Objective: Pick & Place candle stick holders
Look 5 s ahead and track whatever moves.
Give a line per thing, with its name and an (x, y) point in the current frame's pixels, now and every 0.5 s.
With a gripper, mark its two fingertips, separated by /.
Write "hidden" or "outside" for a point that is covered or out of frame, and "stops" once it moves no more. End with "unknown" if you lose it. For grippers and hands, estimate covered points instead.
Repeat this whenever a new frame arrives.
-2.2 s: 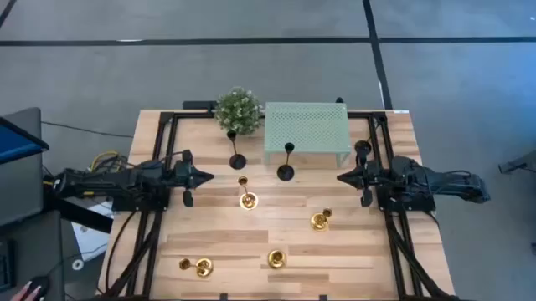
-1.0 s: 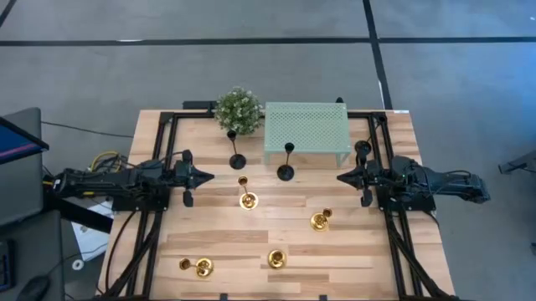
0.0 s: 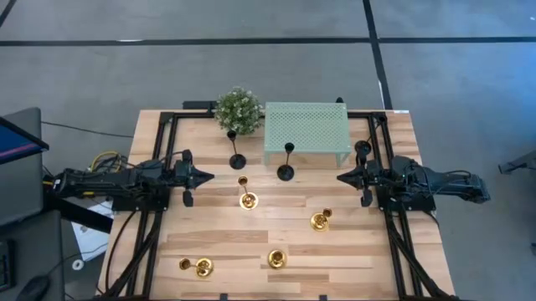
robot's left gripper: (215, 177)/(215, 177) (215, 176)/(215, 177) (215, 176)/(215, 177) (215, 174)/(215, 175) (215, 174)/(215, 175) (215, 174)/(215, 175) (223, 190)/(223, 190) (227, 195)/(227, 195) (232, 193)/(231, 199) (242, 189)/(242, 199) (250, 193)/(250, 202)

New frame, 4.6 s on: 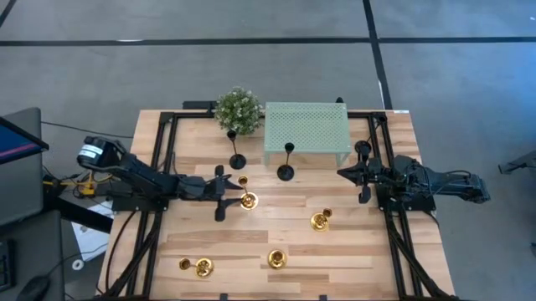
gold candlestick holder: (247, 194) (247, 194) (247, 194) (247, 194) (248, 192) (251, 182) (255, 158) (255, 116) (263, 91) (272, 87) (274, 89)
robot's left gripper: (245, 190)/(245, 199) (251, 193)/(251, 203) (251, 195)/(251, 200) (251, 197)/(251, 198) (252, 194)/(252, 195) (255, 189)/(256, 190) (262, 158)/(263, 159) (256, 109)/(257, 110) (273, 95)/(273, 96) (276, 90)/(276, 91) (279, 96)/(279, 96)

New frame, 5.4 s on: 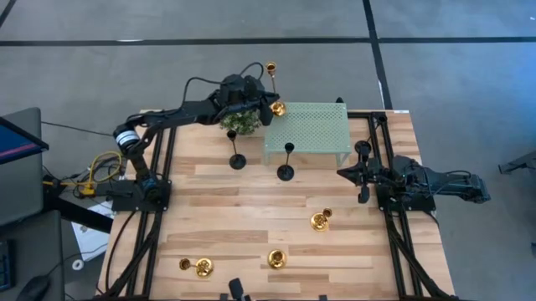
robot's left gripper: (279, 97)/(279, 98) (282, 102)/(282, 103) (281, 101)/(282, 104) (280, 96)/(284, 103) (274, 91)/(279, 101) (268, 100)/(272, 110) (259, 132)/(259, 135) (245, 164)/(245, 164) (241, 180)/(241, 181) (240, 192)/(240, 192) (240, 195)/(240, 195)
robot's right gripper: (336, 172)/(336, 172) (336, 172)/(336, 172) (336, 172)/(336, 172) (336, 172)/(336, 172) (336, 172)/(336, 172) (336, 172)/(336, 172) (349, 174)/(349, 174) (355, 169)/(355, 169) (344, 164)/(344, 164) (337, 167)/(337, 167) (339, 168)/(339, 168)

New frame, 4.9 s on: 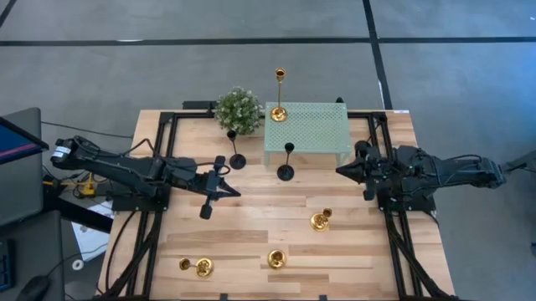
robot's left gripper: (240, 195)/(240, 195) (240, 195)/(240, 195) (241, 195)/(241, 196) (246, 195)/(246, 195) (244, 188)/(244, 188) (243, 186)/(243, 186) (242, 186)/(242, 186) (239, 170)/(239, 170) (238, 171)/(238, 171) (234, 206)/(233, 207) (210, 213)/(210, 213)
robot's right gripper: (336, 171)/(336, 171) (352, 166)/(352, 166) (348, 172)/(348, 172) (328, 173)/(328, 173) (303, 170)/(303, 170) (299, 164)/(299, 164) (295, 164)/(295, 163) (295, 164)/(296, 160) (295, 166)/(296, 161) (295, 177)/(295, 173) (295, 186)/(295, 181)

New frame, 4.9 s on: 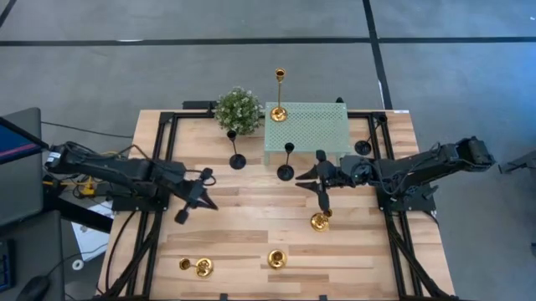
gold candlestick holder: (197, 267) (197, 267) (197, 267) (197, 267) (197, 267) (197, 267) (197, 267) (197, 267) (203, 261) (219, 239) (240, 207)
robot's left gripper: (216, 209)/(216, 209) (199, 226)/(199, 226) (189, 241)/(188, 241) (189, 243)/(189, 244) (188, 252)/(187, 253) (196, 259)/(189, 263) (204, 265)/(195, 272) (203, 270)/(196, 275) (203, 270)/(202, 271) (224, 243)/(223, 244) (245, 207)/(245, 208)

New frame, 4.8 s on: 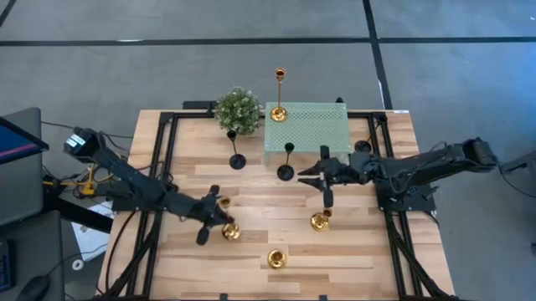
gold candlestick holder: (229, 220) (256, 188) (268, 179) (277, 177) (281, 176) (284, 176) (293, 166) (305, 148) (317, 131) (316, 118) (312, 108)
robot's left gripper: (235, 220)/(235, 220) (263, 186)/(263, 186) (283, 176)/(283, 177) (286, 176)/(286, 177) (286, 176)/(286, 177) (285, 175)/(285, 178) (280, 167)/(280, 175) (259, 168)/(259, 175) (258, 173)/(258, 180) (258, 177)/(258, 182) (251, 192)/(251, 194)
robot's right gripper: (298, 180)/(298, 175) (299, 177)/(299, 171) (294, 168)/(295, 158) (284, 174)/(284, 165) (274, 172)/(274, 167) (278, 172)/(278, 172) (290, 168)/(290, 168) (311, 159)/(311, 158) (318, 122)/(318, 122) (315, 102)/(315, 102) (307, 91)/(307, 91)

